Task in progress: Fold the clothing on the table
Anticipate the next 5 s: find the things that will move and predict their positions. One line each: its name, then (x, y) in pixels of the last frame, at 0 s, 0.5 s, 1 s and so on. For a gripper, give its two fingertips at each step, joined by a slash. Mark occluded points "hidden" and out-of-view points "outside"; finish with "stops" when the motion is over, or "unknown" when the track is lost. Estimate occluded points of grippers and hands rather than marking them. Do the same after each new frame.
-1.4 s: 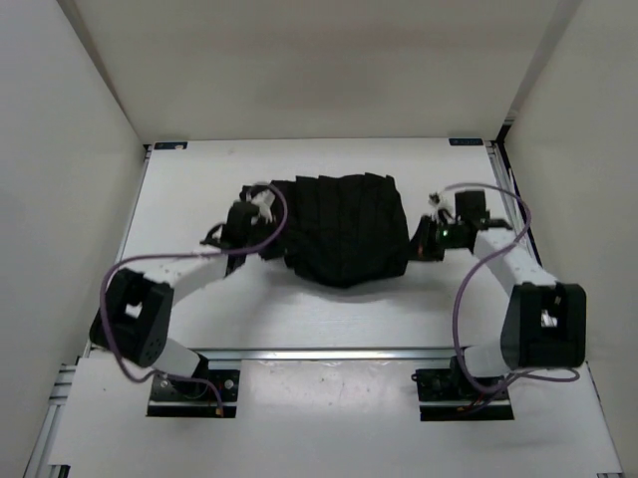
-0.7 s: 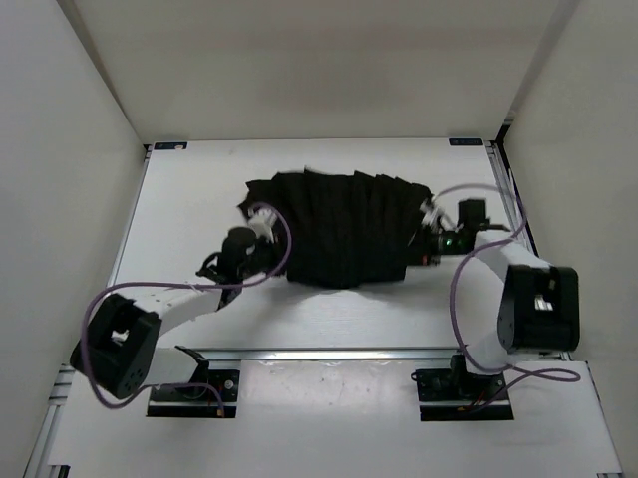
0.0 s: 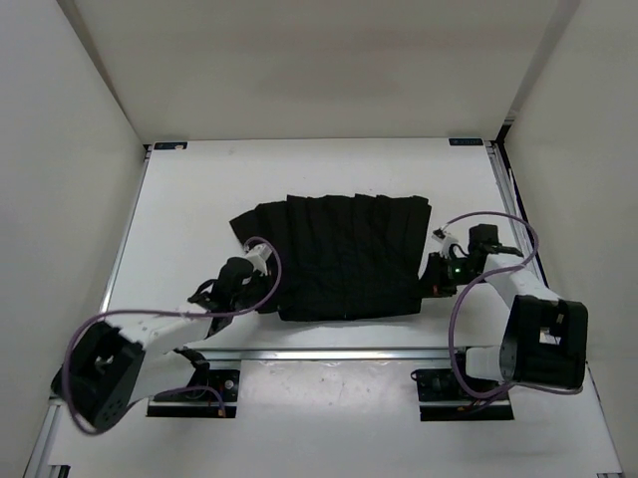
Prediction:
black pleated skirt: (339, 255) (335, 240) (331, 225) (329, 215) (329, 215) (329, 215) (329, 215) (330, 215) (337, 221) (343, 219) (351, 235)
robot's left gripper: (292, 299)/(293, 299) (275, 276)/(276, 276) (259, 206)/(273, 189) (267, 181)/(294, 177) (261, 199)/(288, 196) (265, 185)/(292, 182) (271, 191)/(292, 190) (282, 190)/(285, 190) (283, 200)/(284, 200) (299, 194)/(300, 194) (291, 231)/(293, 232)
robot's right gripper: (411, 294)/(411, 294) (394, 285)/(394, 285) (414, 185)/(420, 195) (405, 199)/(424, 189) (397, 170)/(416, 161) (387, 183)/(402, 176) (364, 190)/(378, 181) (374, 188)/(378, 187) (382, 184)/(382, 184) (409, 187)/(409, 187) (404, 248)/(404, 248)

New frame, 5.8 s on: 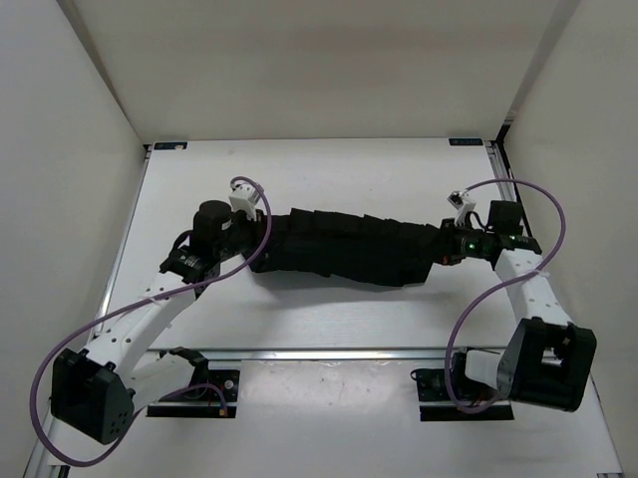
black pleated skirt: (344, 247) (343, 246) (344, 244) (340, 241) (337, 238) (340, 237) (349, 237) (359, 237) (370, 237) (382, 236) (386, 236)
robot's left gripper: (279, 236)/(281, 237) (280, 219)/(282, 219) (290, 219)/(292, 219) (266, 184)/(296, 183) (297, 242)/(316, 241) (290, 244)/(305, 242) (304, 252)/(304, 252) (286, 256)/(286, 256) (281, 250)/(281, 250) (346, 215)/(352, 217) (344, 241)/(348, 242)
robot's right gripper: (418, 253)/(418, 253) (415, 228)/(415, 228) (412, 220)/(413, 220) (418, 209)/(418, 209) (371, 253)/(371, 253) (384, 251)/(384, 251) (337, 252)/(337, 252) (341, 257)/(341, 257) (385, 257)/(386, 258) (403, 269)/(418, 281) (439, 259)/(456, 281)

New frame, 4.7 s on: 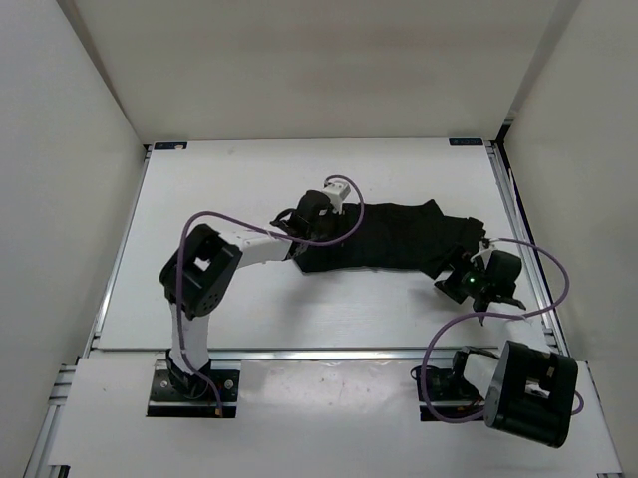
black pleated skirt: (386, 236) (386, 236) (383, 235) (380, 233) (376, 232) (373, 230) (365, 228) (341, 233) (328, 238) (321, 248) (318, 258)
robot's left gripper: (346, 233)/(351, 235) (343, 242)/(346, 243) (342, 243)/(344, 244) (342, 243)/(344, 244) (341, 243)/(343, 244) (344, 242)/(346, 243) (346, 242)/(348, 243) (345, 243)/(347, 243) (332, 244)/(334, 244) (301, 233)/(303, 233) (278, 246)/(280, 245)
robot's right gripper: (417, 264)/(434, 281) (452, 252)/(464, 275) (440, 244)/(450, 265) (443, 253)/(443, 253) (446, 233)/(456, 257) (439, 222)/(446, 243) (442, 225)/(442, 225) (368, 214)/(368, 214) (352, 246)/(352, 246) (347, 251)/(347, 251) (334, 311)/(328, 279)

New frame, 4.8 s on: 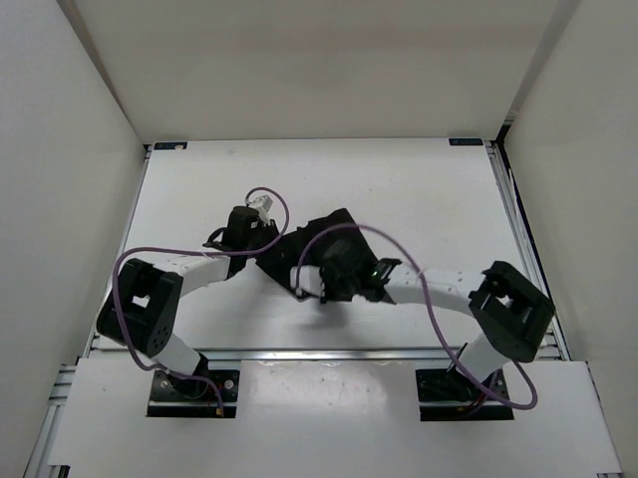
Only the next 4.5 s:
robot's left gripper: (289, 250)/(291, 250) (269, 241)/(271, 241) (280, 234)/(282, 234) (339, 272)/(340, 272) (321, 287)/(322, 286) (312, 227)/(314, 227) (299, 257)/(300, 256) (323, 246)/(325, 246) (308, 288)/(310, 287) (259, 220)/(288, 219)
robot's right gripper: (327, 291)/(326, 289) (338, 270)/(347, 236) (348, 247)/(349, 247) (350, 258)/(350, 258) (344, 270)/(344, 270) (332, 225)/(332, 225) (331, 238)/(331, 238) (339, 273)/(339, 273) (346, 285)/(346, 285) (421, 220)/(441, 210)

